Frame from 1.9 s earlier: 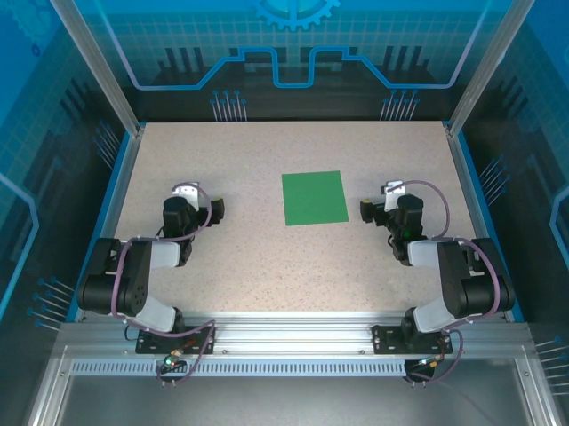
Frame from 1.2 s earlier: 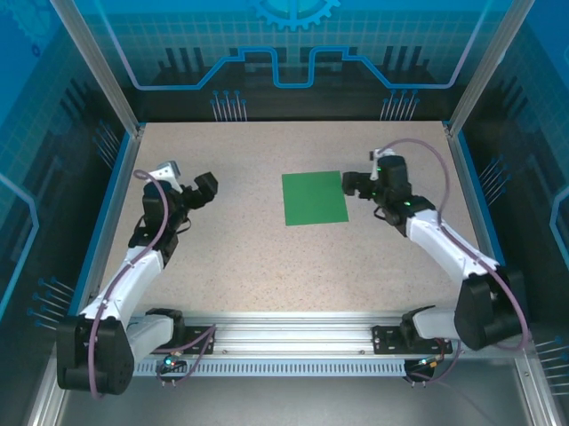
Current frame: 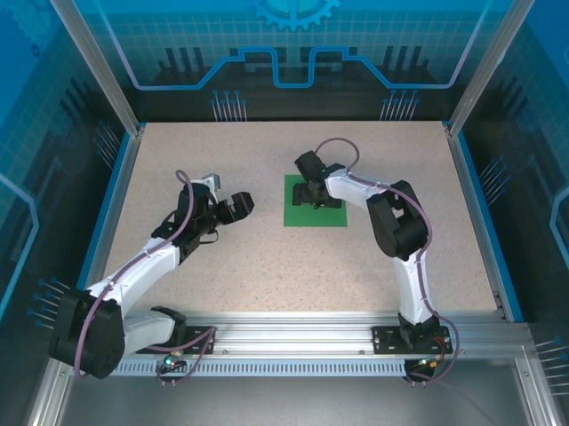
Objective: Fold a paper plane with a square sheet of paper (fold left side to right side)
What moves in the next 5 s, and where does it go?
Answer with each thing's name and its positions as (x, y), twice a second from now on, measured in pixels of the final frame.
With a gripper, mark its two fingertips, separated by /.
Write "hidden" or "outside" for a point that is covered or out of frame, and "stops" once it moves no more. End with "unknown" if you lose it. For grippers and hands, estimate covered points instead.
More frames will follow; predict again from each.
green paper sheet: (315, 201) (311, 210) (308, 219) (307, 223) (309, 221) (306, 220) (313, 210) (309, 189) (305, 191) (301, 208) (295, 224)
robot's left gripper: (224, 207)/(249, 199) (227, 207)/(251, 198) (268, 229)/(289, 219) (279, 240)/(299, 232) (280, 241)/(296, 235) (280, 241)/(296, 235) (255, 210)/(273, 202) (255, 177)/(268, 179) (275, 176)/(280, 183) (280, 187)/(281, 187) (277, 219)/(277, 219)
robot's right gripper: (301, 201)/(330, 202) (293, 223)/(322, 223) (309, 202)/(339, 201) (312, 207)/(340, 206) (309, 212)/(336, 209) (309, 220)/(323, 218) (316, 208)/(320, 208) (314, 183)/(317, 180) (312, 187)/(314, 184) (324, 189)/(344, 182) (328, 217)/(341, 217)

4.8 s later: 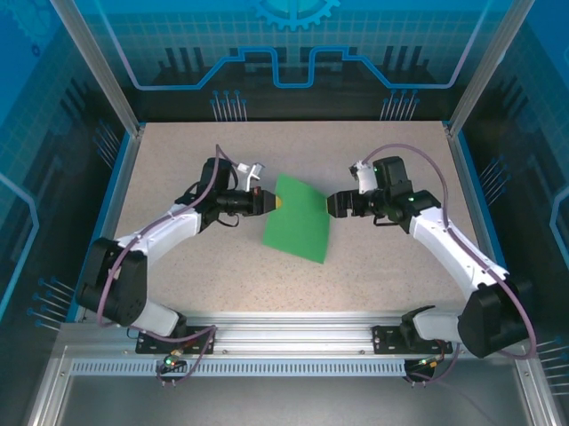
green paper sheet: (299, 217) (290, 234) (289, 243) (296, 242) (298, 242) stops
robot's left gripper: (280, 204)/(281, 204) (270, 225)/(270, 225) (266, 230)/(268, 229) (283, 231)/(295, 226) (289, 232)/(296, 229) (291, 230)/(293, 229) (283, 231)/(290, 229) (283, 236)/(296, 232) (284, 240)/(296, 236) stops
robot's right gripper: (330, 204)/(352, 201) (317, 233)/(322, 233) (307, 234)/(311, 235) (303, 232)/(313, 233) (314, 216)/(328, 221) (296, 228)/(305, 233) (306, 231)/(306, 231) (312, 235)/(313, 235) (311, 235)/(318, 236) (325, 224)/(348, 229) (333, 220)/(359, 228)

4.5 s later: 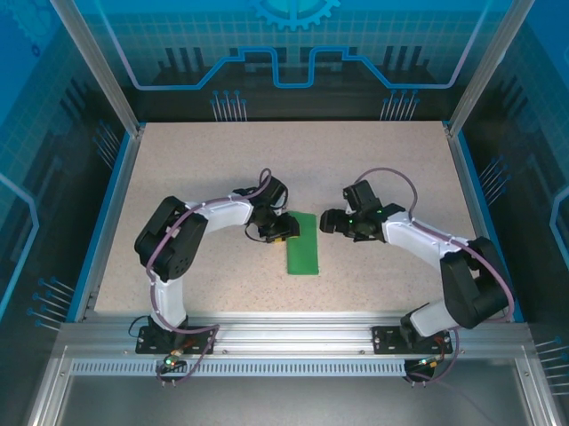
robot's left gripper: (284, 240)/(296, 237) (284, 240)/(297, 238) (284, 240)/(297, 238) (284, 240)/(297, 238) (284, 240)/(297, 238) (284, 240)/(298, 238) (292, 223)/(301, 222) (299, 244)/(302, 244) (294, 247)/(297, 246) (285, 247)/(288, 246) (285, 238)/(287, 237)
robot's right gripper: (325, 224)/(348, 229) (333, 220)/(359, 228) (333, 221)/(359, 229) (329, 225)/(345, 231) (311, 237)/(311, 237) (312, 241)/(312, 241) stops

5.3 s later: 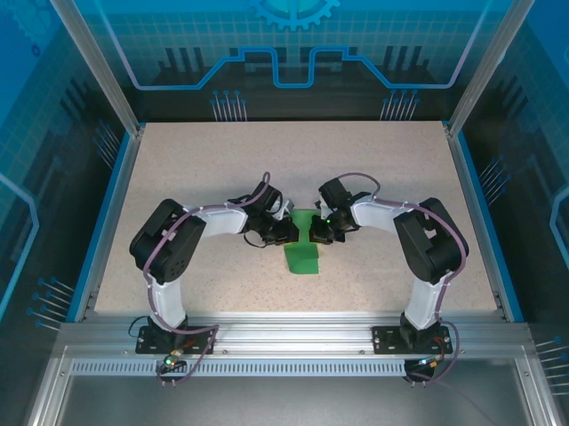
robot's left gripper: (296, 241)/(298, 241) (295, 245)/(298, 244) (296, 245)/(298, 244) (296, 245)/(298, 244) (295, 251)/(298, 251) (293, 262)/(295, 262) (290, 272)/(292, 272) (287, 280)/(289, 280) (277, 253)/(280, 253) (294, 243)/(298, 243) (295, 249)/(298, 249)
robot's right gripper: (313, 242)/(313, 242) (312, 241)/(312, 241) (304, 229)/(304, 229) (298, 228)/(299, 228) stops

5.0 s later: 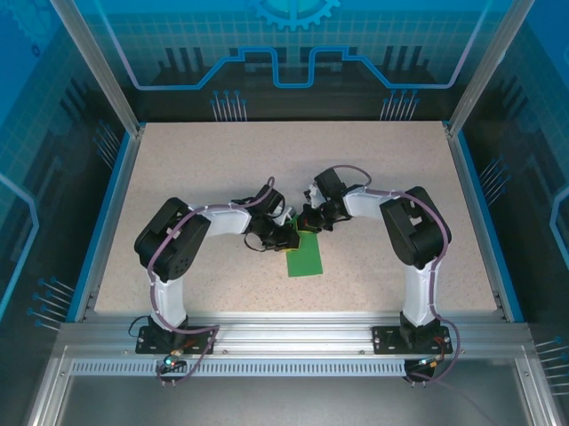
robot's left gripper: (295, 249)/(298, 249) (295, 249)/(298, 249) (295, 249)/(298, 249) (295, 246)/(299, 246) (295, 241)/(298, 240) (295, 239)/(297, 239) (292, 231)/(294, 231) (287, 213)/(289, 213) (277, 204)/(282, 203) (276, 214)/(282, 213) (284, 228)/(289, 227)
robot's right gripper: (298, 230)/(298, 230) (303, 222)/(308, 223) (308, 253)/(308, 253) (311, 261)/(311, 261) (312, 261)/(312, 261) (312, 262)/(312, 262) (312, 262)/(312, 262) (313, 262)/(313, 262) (312, 261)/(312, 261) (304, 254)/(304, 254) (311, 233)/(318, 234)

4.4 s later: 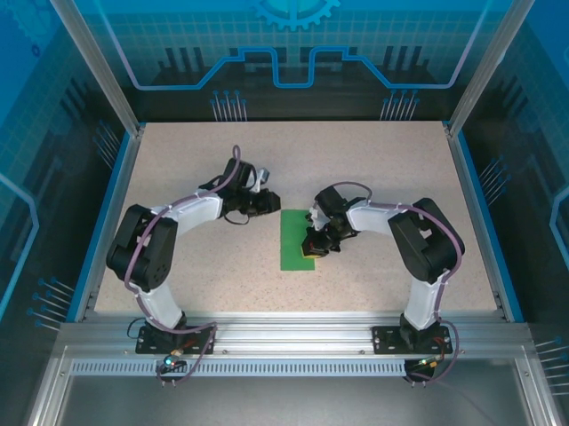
robot's left gripper: (275, 208)/(280, 206) (284, 228)/(289, 227) (284, 229)/(289, 228) (284, 232)/(287, 231) (285, 233)/(288, 232) (285, 233)/(288, 232) (284, 233)/(290, 232) (274, 226)/(289, 229) (287, 246)/(303, 259) (305, 251)/(323, 271) (302, 248)/(315, 262)
robot's right gripper: (305, 256)/(305, 256) (307, 239)/(313, 240) (314, 235)/(321, 238) (312, 246)/(319, 249) (311, 250)/(318, 253) (309, 253)/(316, 256) (306, 252)/(312, 254) (303, 239)/(309, 243) (300, 228)/(306, 232) stops

